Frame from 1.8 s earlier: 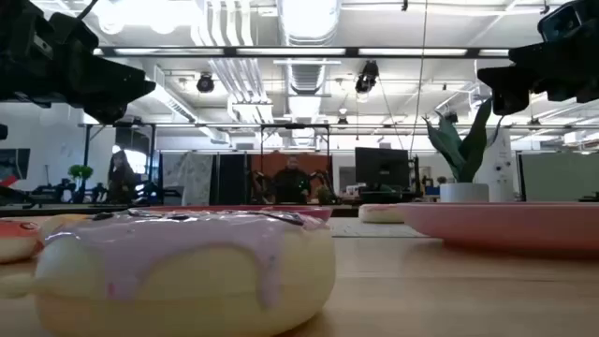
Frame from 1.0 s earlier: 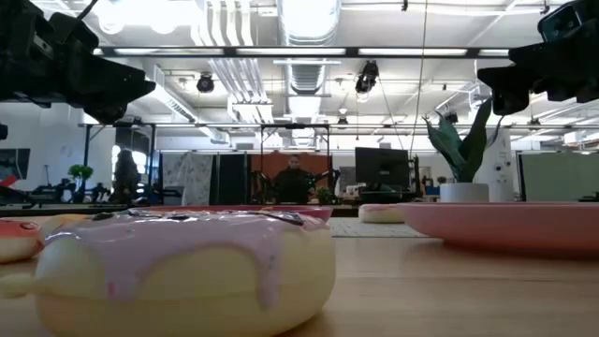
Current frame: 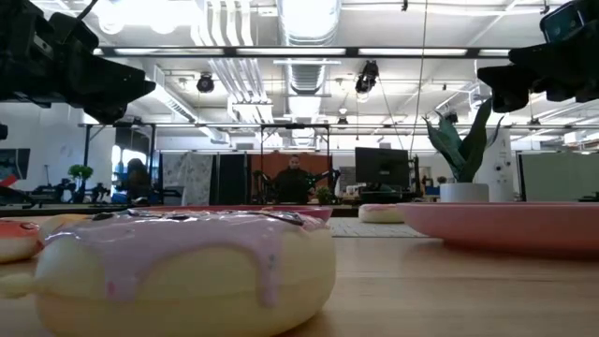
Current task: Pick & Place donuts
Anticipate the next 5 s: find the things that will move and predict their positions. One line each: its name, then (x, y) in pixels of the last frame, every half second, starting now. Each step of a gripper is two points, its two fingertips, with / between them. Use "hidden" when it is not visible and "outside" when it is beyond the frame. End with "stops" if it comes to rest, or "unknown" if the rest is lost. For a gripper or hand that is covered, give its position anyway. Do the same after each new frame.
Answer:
robot's right gripper: (506, 60)/(479, 75) (506, 60)/(479, 75) (498, 49)/(475, 68) (460, 44)/(456, 72) (444, 45)/(441, 75) (495, 139)/(506, 147) (568, 185)/(562, 184) outside outside outside (544, 202)/(544, 202)

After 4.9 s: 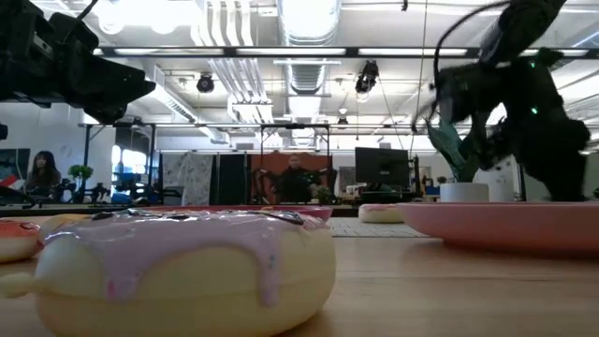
chocolate-glazed donut with white stripes: hidden hidden (554, 178) (550, 194) (554, 207) (560, 215) stops
pink-glazed donut: (384, 213) (384, 213) (384, 213) (384, 213) (384, 213) (384, 213) (384, 213) (384, 213) (384, 213) (403, 211) (435, 206)
robot's right gripper: (574, 220)/(574, 220) (524, 122)/(524, 122) (579, 188)/(578, 189) outside/(573, 211) outside/(553, 179) (426, 154)/(424, 157) (387, 184)/(394, 185) (386, 209)/(392, 209) (385, 225)/(390, 225) (384, 172)/(384, 172) (453, 170)/(452, 170)

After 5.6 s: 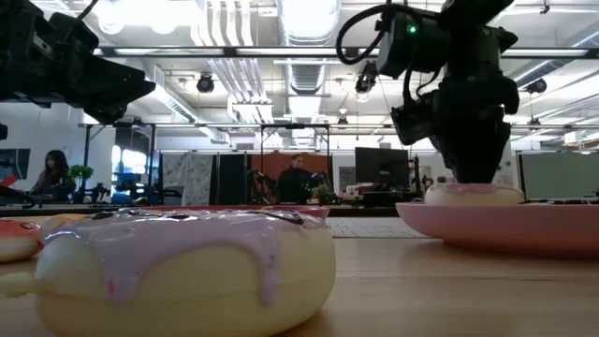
pink-glazed donut: (474, 200) (471, 206) (472, 213) stops
robot's left gripper: (150, 91)/(143, 83) (150, 91)/(143, 83) (150, 91)/(143, 83) (153, 89)/(146, 86) (151, 60)/(146, 42) (157, 75)/(155, 58) (179, 36)/(177, 17) (150, 55)/(135, 41) (155, 30)/(105, 14) (203, 44)/(152, 25) (261, 49)/(264, 19)
robot's right gripper: (473, 213)/(473, 214) (478, 200)/(477, 204) (367, 144)/(376, 154) (368, 132)/(372, 144) (387, 120)/(392, 133) (445, 120)/(450, 128) (504, 131)/(511, 140) (515, 109)/(514, 121) (537, 105)/(526, 118) (580, 99)/(558, 112) (588, 99)/(565, 112)

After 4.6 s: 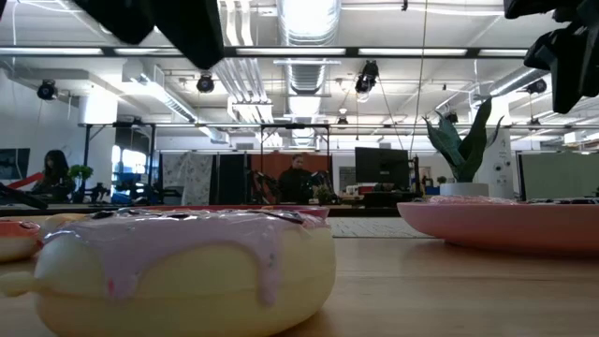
purple-glazed donut: (185, 274) (185, 274) (190, 274) (195, 274) (226, 259) (363, 180) (500, 101) (492, 177) (486, 181) (464, 161) (444, 175)
chocolate-glazed donut with white stripes: (560, 215) (560, 215) (560, 215) (560, 215) (560, 215) (560, 215) (560, 215) (574, 206) (563, 212) (545, 214) (539, 213)
pink-glazed donut: (472, 213) (472, 213) (472, 213) (472, 213) (472, 213) (472, 213) (472, 213) (462, 212) (461, 212) (454, 212) (453, 212)
light pink plate: (531, 227) (531, 227) (531, 227) (531, 227) (531, 227) (531, 227) (531, 227) (520, 226) (516, 226) (501, 224) (496, 224)
robot's left gripper: (208, 54)/(154, 35) (251, 40)/(252, 4) (206, 53)/(75, 6) (178, 254)/(19, 331) (198, 289)/(167, 311) (365, 95)/(364, 95) (493, 97)/(493, 97) (486, 192)/(489, 193) (481, 161)/(496, 162) (449, 138)/(464, 140) (427, 171)/(444, 175)
robot's right gripper: (586, 98)/(562, 111) (585, 99)/(562, 112) (578, 99)/(557, 112) (579, 99)/(560, 112) (585, 96)/(564, 110) (578, 43)/(558, 61) (579, 36)/(565, 52) (573, 40)/(561, 54) (573, 40)/(561, 55) (575, 50)/(561, 66) (582, 53)/(567, 79)

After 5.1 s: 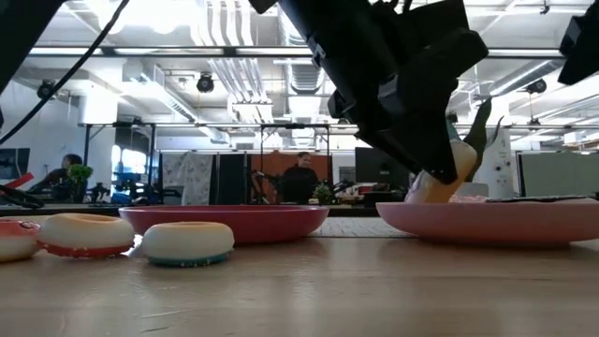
purple-glazed donut: (441, 180) (448, 184) (465, 191) stops
robot's left gripper: (429, 169)/(448, 173) (427, 139)/(449, 142) (376, 72)/(394, 66) (282, 112)/(298, 108) (243, 180)/(248, 181) (264, 173)/(261, 178) (269, 180)/(267, 185) (268, 194)/(265, 204) (274, 200)/(272, 208) (270, 213)/(268, 219) (270, 203)/(270, 203)
robot's right gripper: (578, 54)/(564, 82) (523, 109)/(532, 137) (522, 79)/(526, 111) (491, 47)/(495, 80) (432, 52)/(441, 79) (416, 71)/(428, 92) (419, 78)/(432, 98) (419, 78)/(432, 98) (419, 79)/(432, 99) (422, 86)/(436, 105) (423, 86)/(436, 105)

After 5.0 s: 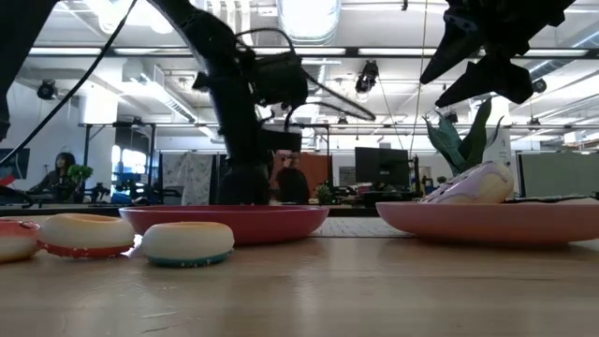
small yellow donut: hidden (296, 26) (288, 7) (289, 15) (295, 26) (301, 35) (308, 45) (302, 105) (275, 168) (262, 213) (260, 219)
robot's left gripper: (270, 203)/(270, 203) (294, 35)/(294, 35) outside (295, 1)/(295, 1) outside (288, 4)/(288, 4) (279, 53)/(285, 31) (234, 7)/outside outside (198, 11)/outside (159, 27)/(162, 13)
robot's right gripper: (423, 86)/(436, 105) (396, 18)/(394, 42) (345, 0)/(340, 13) outside/(297, 4) (303, 9)/(296, 18) (295, 19)/(293, 22) (309, 41)/(308, 43) (301, 91)/(302, 93) (266, 169)/(267, 171) (266, 212)/(274, 218) (294, 182)/(308, 190)

